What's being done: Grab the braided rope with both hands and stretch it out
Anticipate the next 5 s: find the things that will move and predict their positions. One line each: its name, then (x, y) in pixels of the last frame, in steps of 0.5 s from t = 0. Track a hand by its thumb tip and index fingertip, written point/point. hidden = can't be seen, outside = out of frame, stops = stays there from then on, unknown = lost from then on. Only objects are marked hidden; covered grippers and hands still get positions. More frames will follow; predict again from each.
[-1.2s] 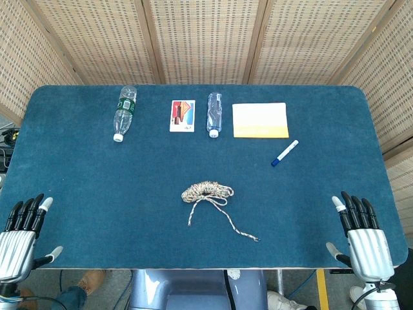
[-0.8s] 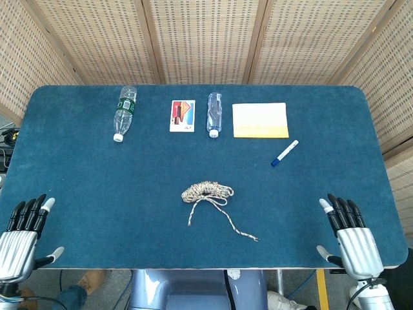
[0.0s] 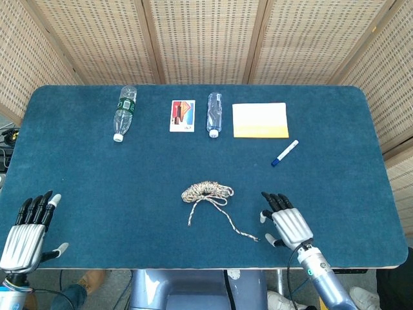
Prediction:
left robot hand: (66, 245)/(59, 196) (69, 243)/(63, 195) (69, 243)/(62, 195) (69, 243)/(62, 194) (70, 243)/(63, 195) (73, 242)/(68, 194) (90, 232)/(93, 191) (135, 217)/(149, 199) (174, 218)/(183, 212) (188, 223)/(194, 218) (193, 225)/(199, 223)
right robot hand: (267, 236)/(263, 220) (256, 238)/(251, 225) (253, 240)/(249, 229) (251, 241)/(248, 232) (250, 239)/(247, 233) (249, 235)/(247, 231) (250, 232)/(248, 227) stops

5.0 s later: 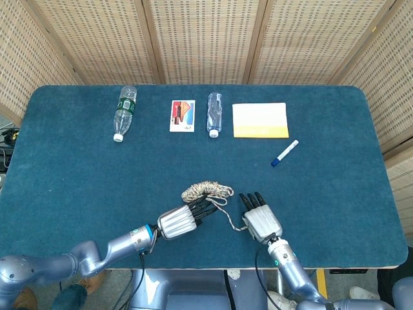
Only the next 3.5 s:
left robot hand: (193, 225)/(199, 223) (194, 224)/(201, 223) (196, 224)/(201, 223) (194, 222)/(200, 222) (182, 210)/(186, 208) (147, 189)/(151, 186) (126, 181)/(130, 178) (113, 190)/(127, 160)
right robot hand: (248, 229)/(247, 225) (249, 229)/(247, 225) (250, 229)/(248, 225) (251, 229)/(249, 225) (255, 222)/(253, 218) (283, 204)/(281, 199) (307, 199)/(305, 194) (310, 206)/(304, 176)

